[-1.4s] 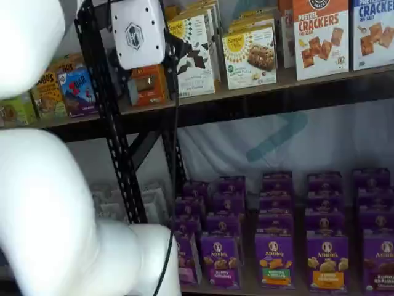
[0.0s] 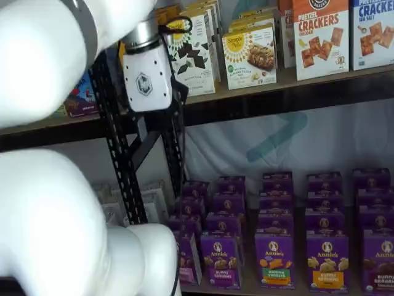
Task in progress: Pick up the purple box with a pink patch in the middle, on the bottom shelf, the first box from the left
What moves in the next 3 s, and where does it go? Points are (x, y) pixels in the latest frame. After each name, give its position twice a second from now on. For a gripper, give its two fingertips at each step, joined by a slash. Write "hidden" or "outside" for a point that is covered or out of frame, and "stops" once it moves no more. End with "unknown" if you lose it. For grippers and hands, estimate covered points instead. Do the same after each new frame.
gripper: (144, 136)/(177, 133) (153, 161)/(184, 160) (157, 191)/(187, 191) (163, 216)/(191, 216) (166, 231)/(192, 231) (172, 246)/(197, 246) (174, 248)/(197, 247)

